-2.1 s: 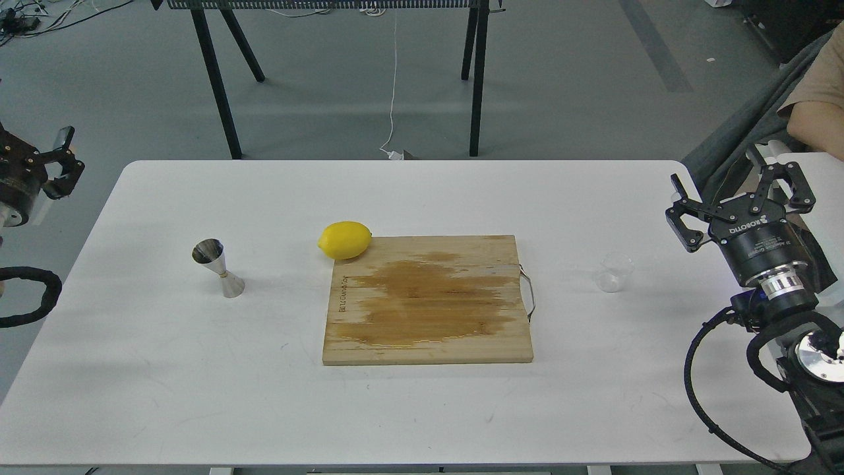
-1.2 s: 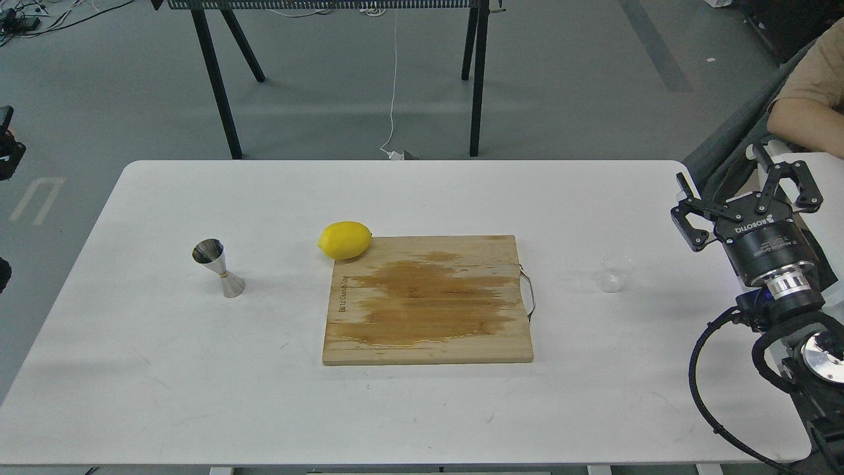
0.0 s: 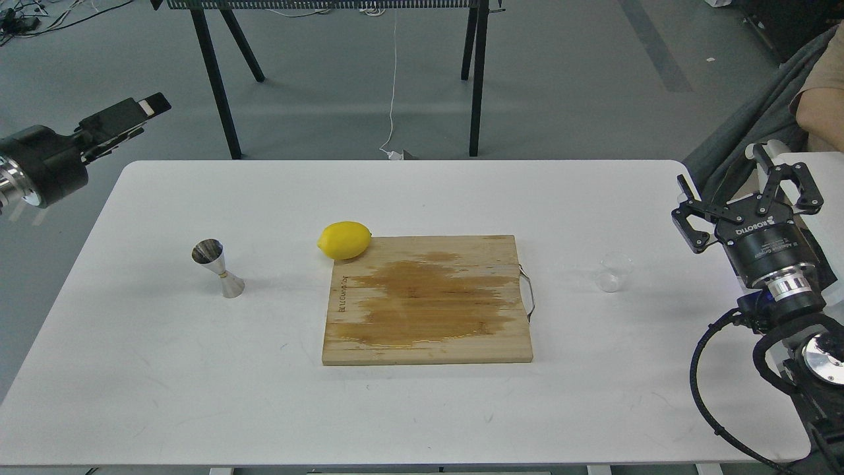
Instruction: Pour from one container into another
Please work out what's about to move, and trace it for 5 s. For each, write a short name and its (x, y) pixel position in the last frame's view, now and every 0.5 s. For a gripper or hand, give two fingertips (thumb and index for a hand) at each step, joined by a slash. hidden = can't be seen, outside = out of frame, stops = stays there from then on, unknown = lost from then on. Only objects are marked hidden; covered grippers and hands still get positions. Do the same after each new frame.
steel jigger: (218, 267) (218, 267) (218, 267) (218, 267) (218, 267) (218, 267) (218, 267) (218, 267) (219, 267) (223, 265) (224, 245)
robot's left gripper: (164, 104)/(138, 125) (149, 173)/(103, 167) (207, 270)/(163, 258) (212, 286)/(169, 278) (240, 288)/(198, 281) (250, 278)/(208, 270) (260, 267)/(217, 260) (266, 261)/(228, 257) (258, 259)/(233, 256) (251, 262)/(238, 259) (247, 260)/(242, 259)
robot's right gripper: (757, 147)/(686, 175) (756, 153)/(686, 180) (755, 157)/(686, 184) (757, 157)/(687, 184) (757, 160)/(688, 186) stops

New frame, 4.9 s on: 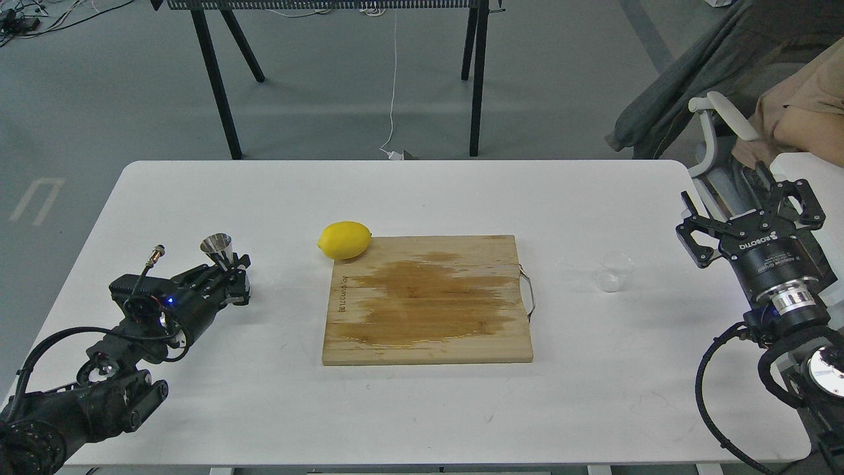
steel jigger: (227, 263) (212, 164) (392, 111) (453, 237) (415, 255) (424, 267) (422, 274) (421, 284) (426, 296) stops
robot's left gripper: (247, 260)/(242, 259) (239, 175)/(234, 174) (414, 106)/(410, 103) (482, 239)/(477, 236) (436, 258)/(432, 255) (449, 270)/(445, 267) (450, 281)/(440, 275) (451, 286)/(432, 273) (455, 300)/(420, 275) (456, 306)/(421, 282) (458, 313)/(423, 288)

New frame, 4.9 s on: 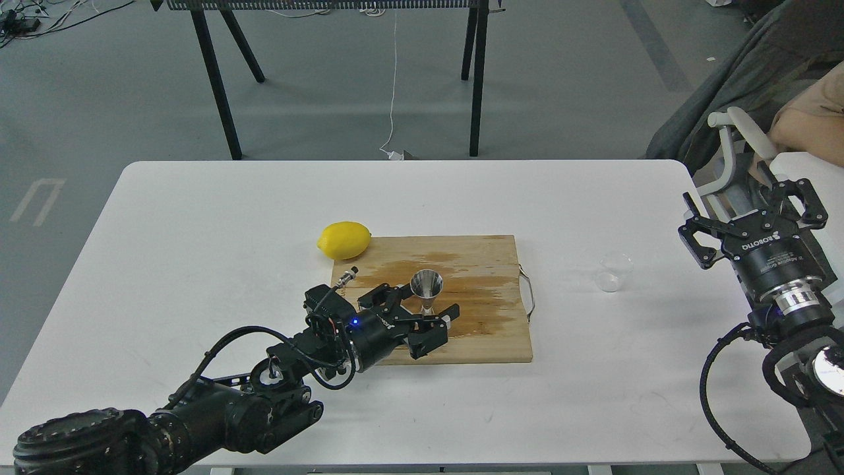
robot's left gripper: (458, 312)/(423, 287) (458, 316)/(423, 292) (458, 314)/(423, 289) (443, 312)/(408, 288) (440, 316)/(406, 291) (401, 320)/(368, 296) (323, 261)/(296, 265) (125, 114)/(159, 161) (49, 123)/(107, 164) (78, 135)/(133, 174) (82, 145)/(135, 183)
robot's right gripper: (761, 164)/(692, 192) (761, 164)/(692, 192) (761, 166)/(693, 193) (760, 168)/(692, 196) (761, 169)/(692, 197) (762, 169)/(693, 196) (759, 170)/(691, 198) (720, 162)/(653, 185) (719, 186)/(655, 195) (696, 208)/(636, 218) (668, 253)/(616, 263)

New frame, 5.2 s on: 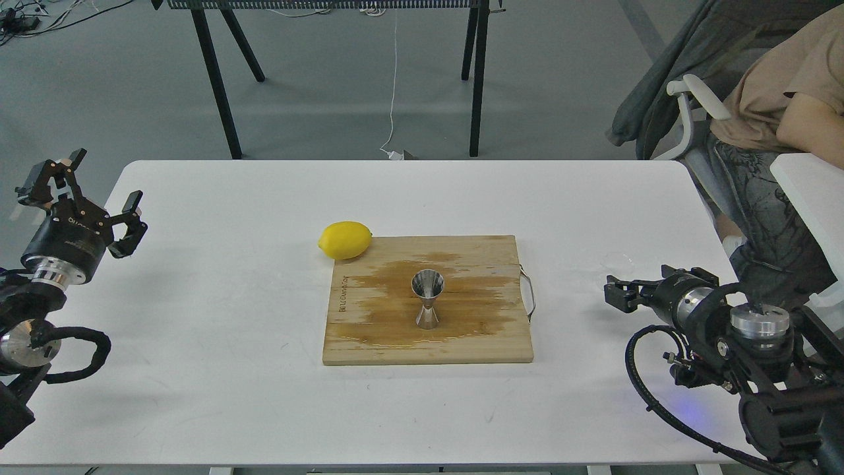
small clear glass cup: (615, 273) (615, 273) (615, 273) (615, 273) (615, 273) (615, 273) (615, 273) (616, 271) (591, 215) (508, 186) (451, 222)
robot's left gripper: (82, 151)/(134, 190) (88, 157)/(138, 196) (84, 161)/(134, 199) (84, 162)/(134, 200) (84, 167)/(133, 205) stops
robot's right gripper: (664, 266)/(614, 275) (649, 273)/(601, 283) (646, 272)/(599, 282) (647, 268)/(602, 278) (643, 269)/(600, 279) (640, 266)/(602, 275) (633, 265)/(606, 271) (629, 265)/(608, 271) (606, 197)/(585, 208) (506, 171)/(491, 194) (455, 199)/(452, 223)

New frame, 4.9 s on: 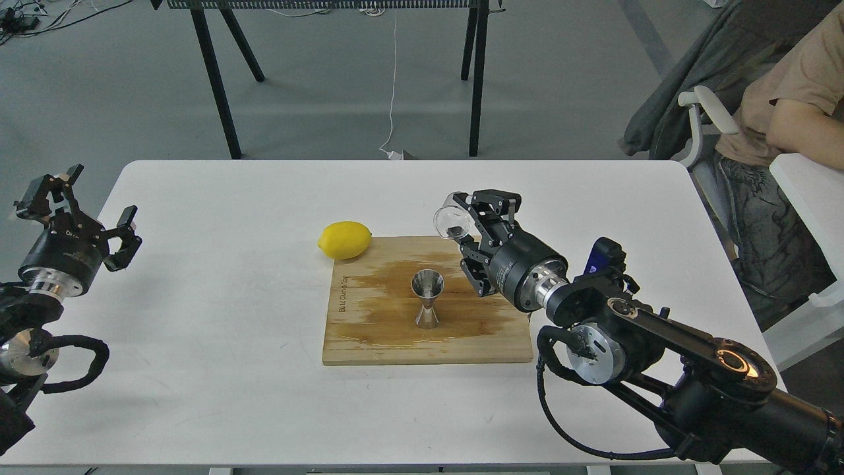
small clear glass cup: (454, 220) (435, 229) (430, 233) (428, 237) (422, 245) (434, 223) (476, 160) (636, 152) (672, 233) (648, 258) (632, 270)
robot's right gripper: (459, 197)/(454, 222) (429, 214)/(434, 235) (424, 221)/(436, 235) (419, 226)/(432, 236) (413, 241)/(427, 248) (415, 237)/(429, 244) (490, 129)/(488, 152) (655, 140)/(630, 154) (686, 231)/(662, 234) (649, 258)/(627, 260) (643, 269)/(619, 272)

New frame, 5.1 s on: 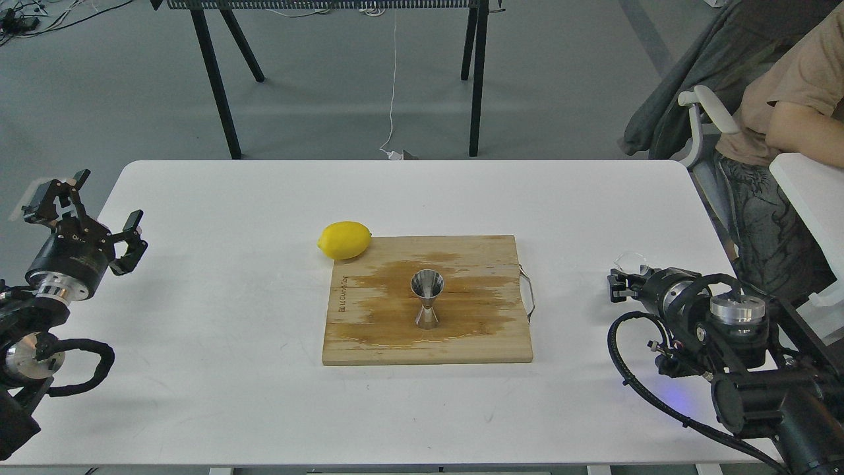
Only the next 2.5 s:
human hand: outside outside outside (774, 129)/(766, 150) (770, 128)/(760, 144) (796, 147)/(786, 160)
robot's left gripper: (87, 174)/(136, 211) (84, 173)/(133, 211) (84, 173)/(133, 211) (78, 177)/(127, 214) (45, 140)/(99, 179) (41, 128)/(96, 168)
robot's right gripper: (642, 269)/(618, 272) (644, 270)/(613, 273) (650, 267)/(602, 273) (659, 235)/(608, 246) (729, 90)/(661, 124) (748, 137)/(682, 163)

